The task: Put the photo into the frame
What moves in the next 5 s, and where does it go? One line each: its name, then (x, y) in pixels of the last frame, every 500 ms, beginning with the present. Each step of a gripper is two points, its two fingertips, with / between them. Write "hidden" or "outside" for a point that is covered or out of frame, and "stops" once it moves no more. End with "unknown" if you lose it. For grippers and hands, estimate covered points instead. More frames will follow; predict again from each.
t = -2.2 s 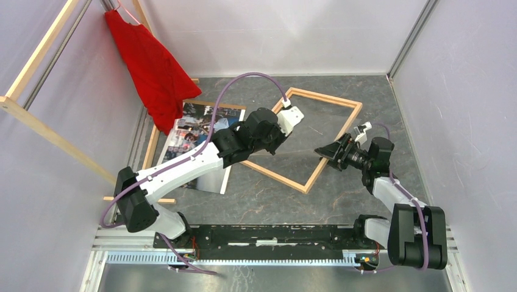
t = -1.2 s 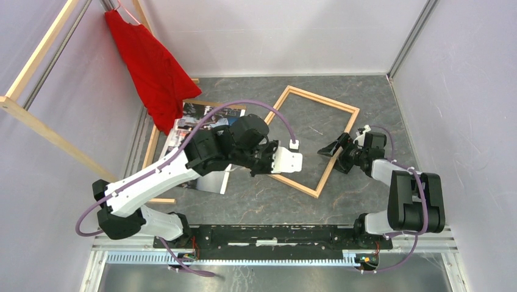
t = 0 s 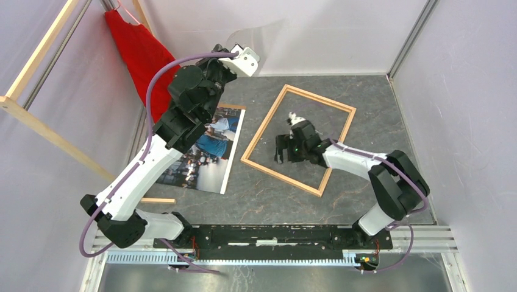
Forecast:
wooden picture frame: (301, 137) (301, 141) (302, 147) stops
clear plastic sheet: (262, 53) (271, 64) (276, 74) (287, 72) (285, 114) (282, 137) (277, 140) (274, 141) (274, 141) (281, 141) (292, 142)
robot's left gripper: (221, 45)/(221, 45) (229, 53)/(229, 53) (234, 55)/(234, 55) (257, 80)/(257, 80) (274, 152)/(274, 152) (281, 165)/(281, 165) (281, 174)/(281, 174) (281, 175)/(281, 175) (284, 179)/(284, 179) (272, 136)/(279, 155) (257, 120)/(265, 133)
robot's right gripper: (276, 158)/(295, 156) (271, 188)/(286, 180) (279, 184)/(296, 175) (294, 123)/(303, 127) (299, 149)/(304, 160) (298, 152)/(304, 166) (297, 150)/(303, 162) (295, 148)/(302, 160) (288, 147)/(291, 151) (307, 136)/(307, 136) (323, 134)/(323, 134)

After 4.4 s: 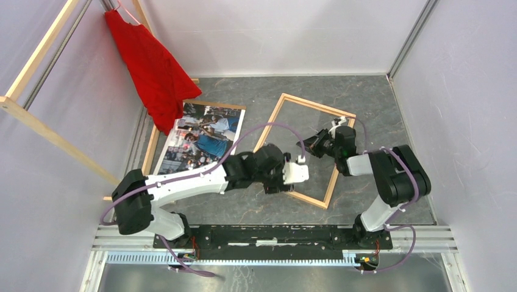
wooden picture frame: (302, 148) (302, 148) (302, 148) (302, 148) (301, 149) (294, 150) (287, 152) stops
clear plastic sheet: (278, 141) (289, 142) (301, 142) (301, 147) (301, 149) (294, 150) (287, 150) (287, 136) (286, 128) (284, 141) (284, 150)
robot's left gripper: (281, 166)/(283, 184) (254, 112)/(264, 127) (257, 121)/(266, 131) (260, 118)/(269, 126) (263, 118)/(270, 125) (263, 122)/(268, 125) (249, 133)/(253, 136) (229, 101)/(238, 106) (214, 105)/(223, 108) (213, 113)/(222, 116) (223, 118)/(231, 123)
robot's right gripper: (298, 143)/(298, 143) (323, 130)/(323, 130) (321, 137)/(321, 137) (324, 145)/(324, 145) (325, 149)/(325, 149) (322, 150)/(322, 150) (311, 149)/(311, 149) (307, 126)/(307, 126) (294, 111)/(294, 111) (296, 146)/(296, 146) (302, 147)/(302, 147)

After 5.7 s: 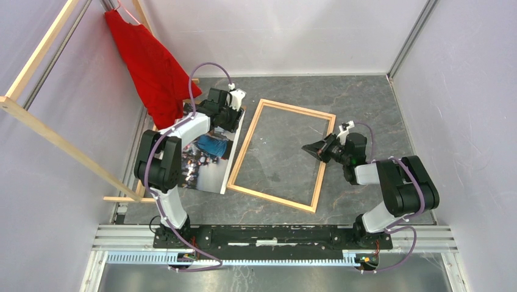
robot's left gripper: (230, 122)/(238, 127) (232, 123)/(240, 128) (232, 123)/(240, 128) (232, 123)/(240, 128) (235, 126)/(243, 131) (236, 127)/(244, 132) stops

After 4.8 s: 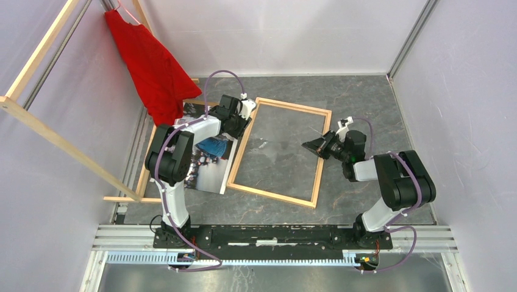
robot's right gripper: (303, 144)/(303, 144) (302, 145)/(302, 145) (300, 141)/(300, 141) (299, 138)/(299, 138) (300, 141)/(300, 141) (300, 141)/(300, 141) (298, 142)/(301, 145) (298, 142)/(307, 146) (299, 142)/(313, 145) (302, 142)/(319, 144) (307, 140)/(326, 141)

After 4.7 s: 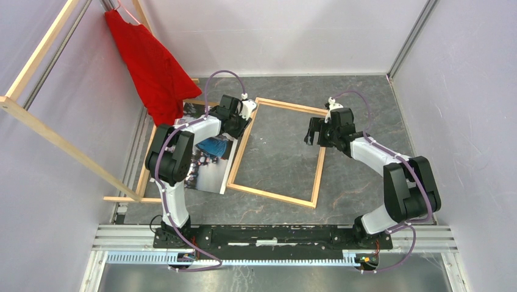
wooden picture frame: (282, 150) (282, 150) (283, 151) (292, 149) (301, 150) (302, 151) (302, 151) (302, 151) (307, 150) (311, 150) (315, 149)
clear plastic sheet: (282, 150) (282, 150) (283, 151) (292, 149) (301, 150) (302, 151) (302, 151) (302, 151) (307, 150) (311, 150) (315, 149)
printed photo: (201, 147) (201, 147) (202, 147) (203, 148) (203, 148) (203, 148) (203, 148) (204, 147) (216, 146) (222, 145) (222, 145)
brown backing board: (202, 144) (202, 144) (203, 144) (204, 145) (204, 145) (204, 145) (204, 145) (204, 145) (217, 143) (222, 143) (223, 143)
robot's left gripper: (238, 130)/(243, 135) (238, 130)/(243, 135) (240, 131)/(245, 135) (247, 132)/(252, 137) (255, 131)/(260, 137) (185, 104)/(194, 109) (166, 119)/(174, 124) (159, 130)/(167, 136) (176, 132)/(184, 139) (184, 122)/(193, 129) (172, 138)/(181, 145)
robot's right gripper: (305, 140)/(324, 141) (308, 136)/(327, 138) (311, 140)/(327, 145) (319, 133)/(334, 140) (329, 134)/(345, 143) (295, 123)/(313, 125) (242, 141)/(258, 137) (225, 156)/(240, 151) (238, 155)/(254, 153) (250, 148)/(268, 148) (250, 141)/(267, 141)

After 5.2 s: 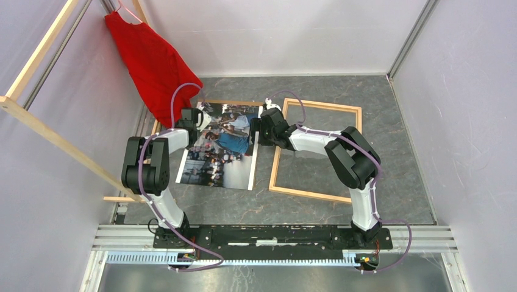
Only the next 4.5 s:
robot's left gripper: (175, 136)/(183, 143) (179, 135)/(187, 141) (179, 134)/(187, 141) (179, 134)/(187, 141) (180, 133)/(187, 140) (181, 132)/(188, 139) stops
robot's right gripper: (249, 140)/(266, 141) (253, 128)/(268, 132) (250, 120)/(265, 123) (248, 123)/(263, 125) (245, 122)/(260, 122) (253, 129)/(269, 131) (248, 136)/(263, 137) (248, 132)/(263, 132) (254, 123)/(270, 124) (250, 119)/(266, 120)

